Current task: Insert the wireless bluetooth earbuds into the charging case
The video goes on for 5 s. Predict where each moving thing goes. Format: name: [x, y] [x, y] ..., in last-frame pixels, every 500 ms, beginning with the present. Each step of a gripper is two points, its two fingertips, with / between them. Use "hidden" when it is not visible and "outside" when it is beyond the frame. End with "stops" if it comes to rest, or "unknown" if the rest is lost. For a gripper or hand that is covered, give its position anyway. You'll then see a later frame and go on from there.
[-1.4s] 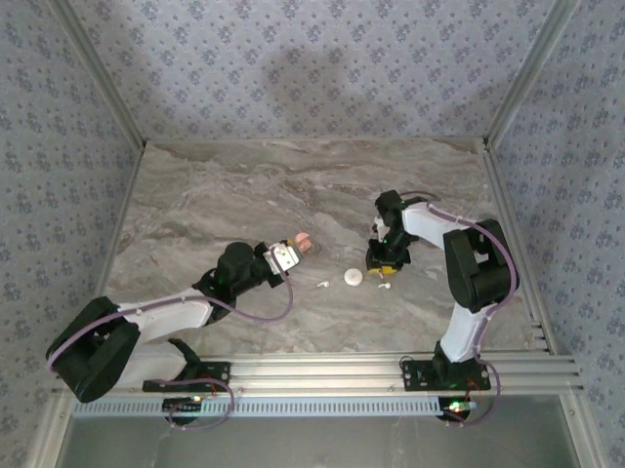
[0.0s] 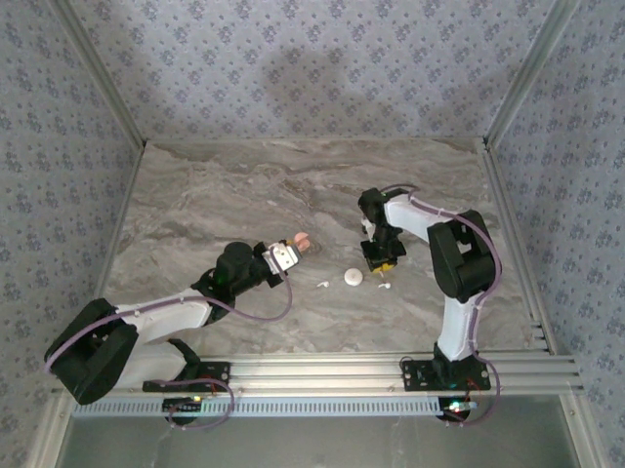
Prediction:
pink charging case: [301, 242] [309, 238] [318, 235] [324, 232] stops
pink earbud: [381, 273] [362, 258] [344, 242] [329, 230] hidden hidden [331, 228] stops
robot's left gripper: [296, 247]/[298, 251] [305, 249]/[307, 253] [322, 242]/[325, 246] [324, 238]/[326, 242] stops
robot's right gripper: [377, 270]/[382, 269] [372, 247]/[378, 246] [341, 227]/[345, 226] [331, 224]/[335, 224] [328, 226]/[332, 226] [324, 227]/[336, 225] [336, 221]/[344, 220] [331, 228]/[336, 228] [328, 231]/[333, 231] [331, 228]/[340, 228] [330, 225]/[340, 225]

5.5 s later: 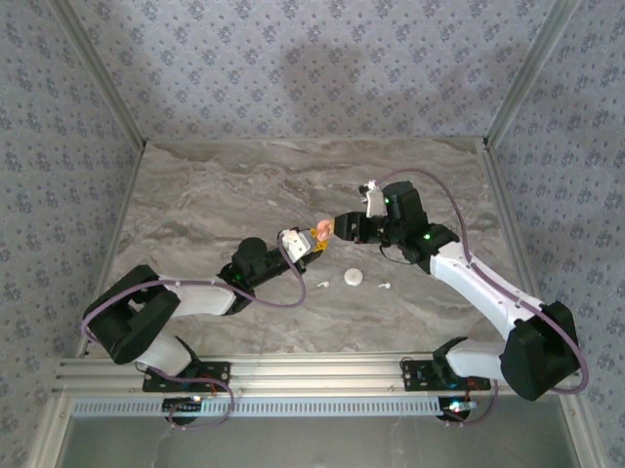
pink charging case: [324, 229] [324, 229] [324, 229] [324, 229] [324, 229] [324, 229] [324, 231] [324, 231] [328, 236] [332, 244] [331, 245]
pink earbud: [329, 228] [329, 228] [329, 228] [328, 228] [329, 228] [329, 227] [328, 230] [327, 231] [331, 238] [334, 246] [333, 247]
robot's left gripper: [322, 235]/[325, 240] [322, 235]/[325, 240] [322, 235]/[325, 239] [322, 235]/[325, 240] [322, 234]/[325, 239] [323, 235]/[325, 239] [322, 236]/[325, 241] [322, 237]/[325, 241] [326, 242]/[329, 247] [329, 249]/[331, 254] [330, 250]/[331, 255]
robot's right gripper: [332, 225]/[341, 225] [333, 223]/[345, 224] [331, 222]/[343, 223] [332, 223]/[342, 224] [333, 218]/[342, 218] [333, 220]/[337, 220] [331, 223]/[334, 223] [331, 229]/[336, 228] [348, 220]/[359, 213] [344, 255]/[349, 226] [335, 264]/[335, 239]

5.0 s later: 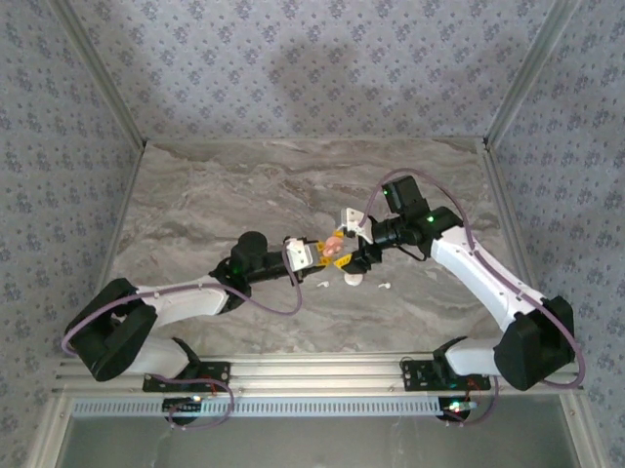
pink charging case: [331, 245] [327, 244] [307, 244] [287, 244] [268, 245] [263, 246] [260, 246] [260, 246] hidden hidden [260, 246]
white charging case: [353, 277] [353, 277] [353, 277] [353, 277] [354, 277] [350, 266] [345, 253] [330, 233] [313, 231] [307, 232] [309, 233]
robot's left gripper: [330, 250]/[331, 255] [324, 246]/[326, 251] [293, 225]/[297, 226] [280, 241]/[283, 240] [268, 250]/[272, 247] [258, 253]/[265, 248] [244, 244]/[256, 238] [280, 241]/[291, 249] [299, 234]/[308, 247] [302, 230]/[311, 243] [306, 233]/[310, 239]
robot's right gripper: [335, 264]/[335, 239] [344, 275]/[345, 256] [348, 253]/[367, 250] [343, 269]/[369, 268] [345, 278]/[366, 277] [346, 276]/[360, 275] [339, 253]/[352, 253] [326, 233]/[336, 233] [308, 233]/[316, 231] [303, 235]/[310, 233] [302, 237]/[314, 233]

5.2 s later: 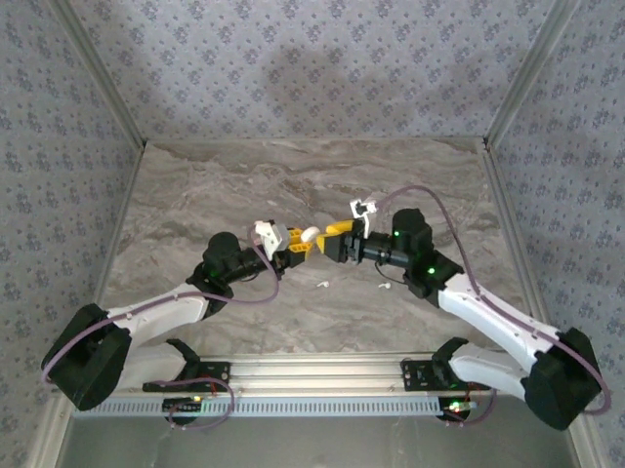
white charging case: [310, 234] [315, 248] [316, 253] [317, 257] [323, 270] [322, 268] [321, 268] [319, 268] [319, 264] [318, 259] [309, 255]
robot's left gripper: [308, 236]/[311, 242] [316, 249]/[316, 255] [317, 255]/[317, 261] [315, 255]/[316, 264] [310, 256]/[312, 273] [316, 264]/[317, 281] [317, 267]/[317, 279] [317, 269]/[317, 276] [317, 265]/[318, 271] [318, 265]/[318, 271] [302, 261]/[303, 266]
robot's right gripper: [318, 238]/[327, 230] [333, 263]/[335, 244] [325, 263]/[323, 249] [323, 260]/[322, 255] [332, 272]/[332, 268] [329, 271]/[329, 267] [327, 271]/[327, 267] [326, 273]/[325, 264] [328, 266]/[329, 250] [333, 255]/[335, 238] [337, 250]/[346, 236]

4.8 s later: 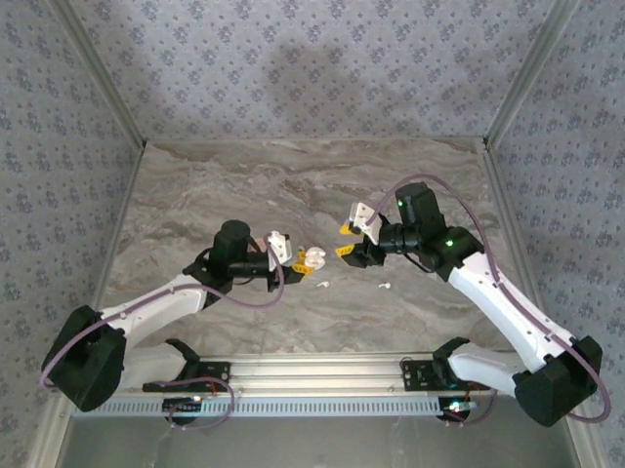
white charging case: [314, 257] [300, 253] [299, 252] stops
robot's left gripper: [311, 263]/[312, 268] [298, 259]/[300, 263] [297, 257]/[299, 262] stops
robot's right gripper: [337, 251]/[341, 233] [355, 255]/[370, 254] [386, 284]/[402, 292] [385, 286]/[403, 296] [384, 284]/[398, 292] [376, 263]/[390, 270] [379, 280]/[391, 285] [377, 283]/[392, 289] [375, 281]/[388, 286] [372, 272]/[386, 277] [373, 284]/[387, 289]

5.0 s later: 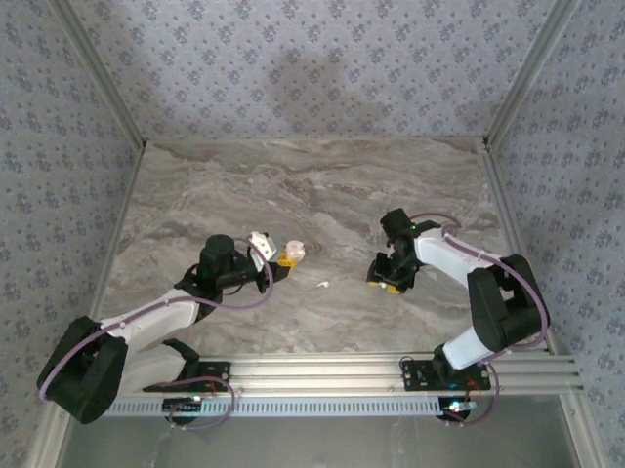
white charging case: [294, 251] [294, 251] [294, 251] [294, 251] [294, 251] [294, 251] [294, 251] [295, 250] [303, 249] [310, 250] [316, 252]
white earbud: [381, 285] [380, 284] [376, 280] [377, 280] [377, 280] [377, 280] [377, 280] [377, 278] [377, 270] [361, 255] [340, 240]
robot's left gripper: [293, 257]/[295, 261] [293, 257]/[295, 261] [292, 257]/[294, 261] [292, 257]/[294, 261] [292, 257]/[294, 261] [292, 257]/[294, 261] [292, 257]/[294, 261] [291, 257]/[294, 261] [298, 254]/[301, 258] [311, 257]/[314, 262] [315, 256]/[317, 261]
robot's right gripper: [373, 284]/[387, 289] [371, 283]/[386, 289] [367, 273]/[381, 278] [372, 271]/[386, 271] [370, 277]/[383, 274] [371, 279]/[383, 276] [372, 279]/[381, 277] [373, 279]/[382, 277] [379, 277]/[385, 277] [360, 244]/[365, 245] [336, 236]/[341, 237]

